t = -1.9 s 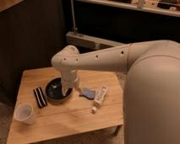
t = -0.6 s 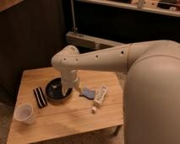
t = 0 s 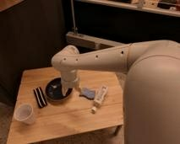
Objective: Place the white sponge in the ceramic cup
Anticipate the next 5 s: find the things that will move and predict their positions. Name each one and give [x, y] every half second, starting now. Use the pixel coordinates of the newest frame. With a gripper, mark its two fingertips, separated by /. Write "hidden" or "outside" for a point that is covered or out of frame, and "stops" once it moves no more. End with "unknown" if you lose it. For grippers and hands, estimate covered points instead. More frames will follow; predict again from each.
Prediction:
robot's right gripper: [64, 93]/[81, 91] [64, 93]/[81, 91] [68, 91]/[85, 87] [76, 89]/[89, 80] [74, 87]/[85, 76] [75, 89]/[84, 78] [77, 94]/[85, 83] [77, 96]/[83, 84] [79, 94]/[84, 83] [79, 96]/[84, 84] [79, 97]/[84, 86]

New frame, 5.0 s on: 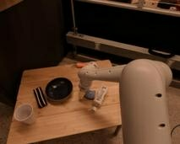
blue-gray wavy sponge: [87, 94] [87, 95] [78, 90] [69, 86] [52, 88] [29, 94] [6, 100] [8, 104] [13, 106] [15, 108] [16, 110]
robot's right gripper: [79, 97]/[84, 86] [80, 94]/[82, 89] [78, 87]/[79, 85] [66, 79]/[67, 77] [31, 78]/[32, 76] outside outside [2, 101]/[2, 98] [6, 102]/[5, 99] [8, 103]/[7, 101] [9, 110]/[6, 100]

